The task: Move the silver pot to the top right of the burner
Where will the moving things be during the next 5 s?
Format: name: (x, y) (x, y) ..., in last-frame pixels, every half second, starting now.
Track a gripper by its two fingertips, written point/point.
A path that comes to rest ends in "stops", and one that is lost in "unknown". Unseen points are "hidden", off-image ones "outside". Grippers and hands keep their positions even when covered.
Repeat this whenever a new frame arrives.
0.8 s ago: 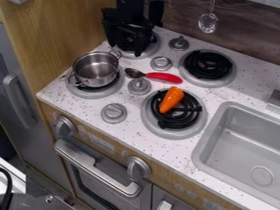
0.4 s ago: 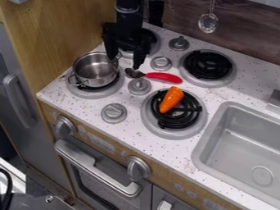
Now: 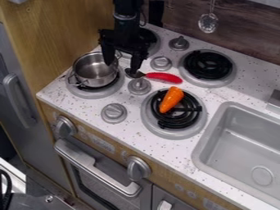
silver pot: (96, 70) (93, 69) (88, 67) (85, 66) (85, 66) (85, 66) (90, 67) (94, 64) (132, 47) (160, 47) (176, 61)
black robot gripper: (108, 65)/(133, 74) (111, 75)/(134, 83) (106, 67)/(129, 75) (104, 53)/(130, 59) (98, 56)/(124, 61) (98, 69)/(122, 76) (105, 75)/(117, 79) (111, 75)/(116, 77) (146, 60)/(150, 63) (172, 61)/(176, 64) (186, 76)/(190, 78)

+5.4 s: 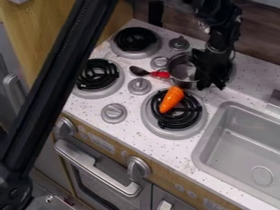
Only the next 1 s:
silver pot: (188, 71) (196, 74) (203, 76)
black robot gripper: (197, 87)/(201, 89) (197, 79)/(208, 88) (197, 72)/(215, 87)

